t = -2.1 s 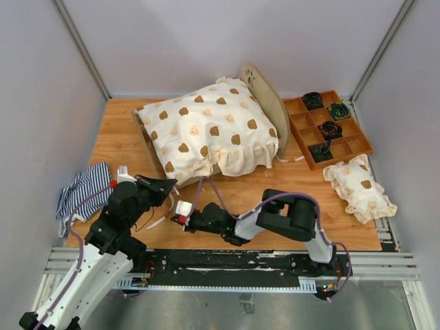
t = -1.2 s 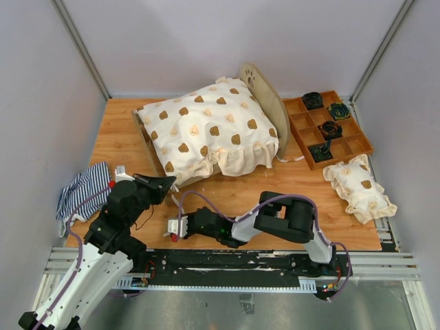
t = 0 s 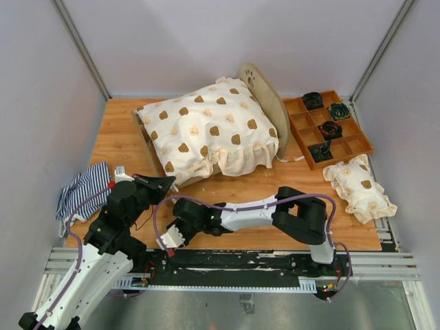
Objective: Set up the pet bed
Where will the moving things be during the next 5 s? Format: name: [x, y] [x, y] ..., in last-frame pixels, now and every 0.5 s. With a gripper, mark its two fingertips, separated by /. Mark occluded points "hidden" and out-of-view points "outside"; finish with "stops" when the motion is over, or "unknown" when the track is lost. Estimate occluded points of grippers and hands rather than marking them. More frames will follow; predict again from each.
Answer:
robot's left gripper: [174, 177]/[174, 177] [172, 176]/[172, 176] [172, 177]/[172, 177] [172, 194]/[172, 194] [168, 204]/[171, 199] [162, 192]/[166, 188] [162, 181]/[169, 175] [165, 180]/[172, 175] [170, 174]/[171, 174] [171, 172]/[171, 171] [170, 177]/[170, 176]
robot's right gripper: [180, 231]/[176, 225] [179, 230]/[176, 227] [187, 230]/[187, 230] [200, 214]/[200, 213] [190, 192]/[190, 192] [191, 188]/[191, 188] [182, 187]/[182, 187] [183, 191]/[183, 191] [184, 193]/[184, 193] [187, 193]/[187, 193] [179, 182]/[179, 182]

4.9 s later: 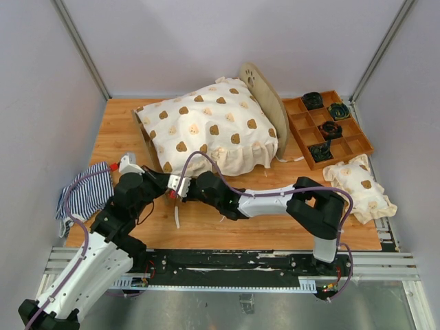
robot's left gripper: [171, 174]/[171, 174] [166, 171]/[166, 171] [160, 174]/[165, 170] [151, 186]/[156, 179] [153, 196]/[157, 187] [152, 201]/[157, 190] [156, 192]/[158, 187] [155, 184]/[155, 184] [155, 181]/[155, 181] [144, 168]/[144, 168] [138, 161]/[138, 161]
robot's right gripper: [179, 184]/[179, 184] [172, 192]/[172, 192] [169, 190]/[169, 190] [166, 190]/[166, 189] [164, 190]/[164, 190] [165, 190]/[165, 190] [163, 190]/[163, 190] [166, 202]/[169, 192] [171, 216]/[177, 206] [168, 206]/[168, 206] [168, 202]/[168, 202]

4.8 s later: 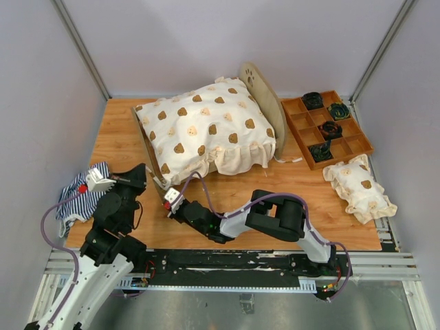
robot's left gripper: [142, 163]/[142, 163] [134, 154]/[134, 154] [120, 143]/[120, 143] [116, 140]/[116, 140] [102, 131]/[102, 131] [105, 133]/[111, 128] [137, 155]/[149, 150] [156, 174]/[167, 170] [160, 170]/[173, 166] [157, 170]/[168, 166] [157, 166]/[157, 166]
robot's right gripper: [167, 203]/[167, 203] [170, 200]/[170, 200] [165, 196]/[165, 195] [179, 196]/[179, 196] [179, 195]/[179, 194] [182, 194]/[182, 194] [181, 194]/[181, 194] stops

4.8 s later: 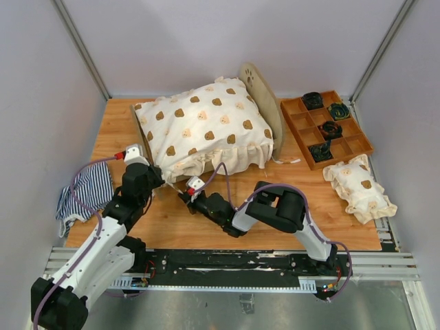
robot's left gripper: [159, 168]/[159, 168] [155, 163]/[155, 163] [157, 162]/[157, 162] [158, 164]/[158, 164] [158, 164]/[158, 164] [157, 164]/[157, 164] [155, 164]/[155, 164] [154, 164]/[154, 164] [154, 165]/[154, 165] [143, 164]/[157, 159] [151, 166]/[165, 162]
robot's right gripper: [178, 195]/[178, 195] [183, 199]/[183, 198] [184, 188]/[189, 182] [169, 181]/[177, 176] [168, 183]/[177, 178] [172, 179]/[172, 179] [180, 177]/[180, 177] [171, 191]/[171, 191] [170, 197]/[171, 197] [204, 179]/[213, 173] [213, 176]/[221, 167]

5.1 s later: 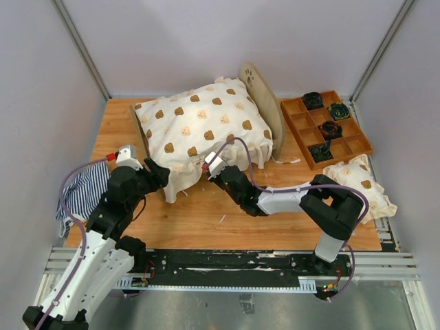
robot's left gripper: [155, 173]/[168, 169] [161, 185]/[173, 179] [162, 181]/[162, 180] [158, 179]/[158, 179] [156, 178]/[156, 178] [155, 177]/[155, 177] [148, 177]/[157, 172] [140, 170]/[155, 162] [134, 170]/[155, 163] [132, 171]/[154, 165] [132, 173]/[153, 166]
robot's right gripper: [216, 170]/[219, 167] [219, 169]/[219, 169] [230, 170]/[230, 170] [241, 163]/[241, 163] [247, 159]/[247, 159] [250, 156]/[250, 156] [239, 168]/[247, 164] [216, 176]/[224, 170] [196, 178]/[204, 171] [203, 168]/[203, 168] [200, 182]/[200, 182]

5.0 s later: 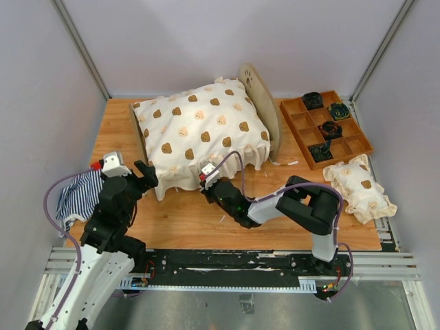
cream bear-print ruffled mattress: [199, 134] [199, 134] [199, 134] [202, 137] [209, 143] [202, 137] [199, 136] stops
wooden pet bed frame: [207, 127] [207, 127] [207, 127] [209, 131] [214, 139] [206, 134] stops
robot's left gripper: [132, 173]/[153, 166] [138, 176]/[154, 168] [136, 172]/[153, 163] [140, 163]/[158, 158] [164, 137]/[181, 135] [202, 159]/[215, 164] [228, 182]/[240, 188] [235, 183]/[240, 184] [236, 169]/[236, 169] [233, 162]/[233, 162] [236, 153]/[236, 153]
robot's right gripper: [200, 183]/[200, 183] [223, 158]/[236, 150] [274, 122]/[292, 117] [277, 129]/[278, 129] [281, 156]/[283, 156] [261, 157]/[271, 158] [271, 185]/[283, 183] [265, 193]/[276, 190] [260, 196]/[270, 191] [251, 191]/[258, 185] [250, 187]/[257, 181]

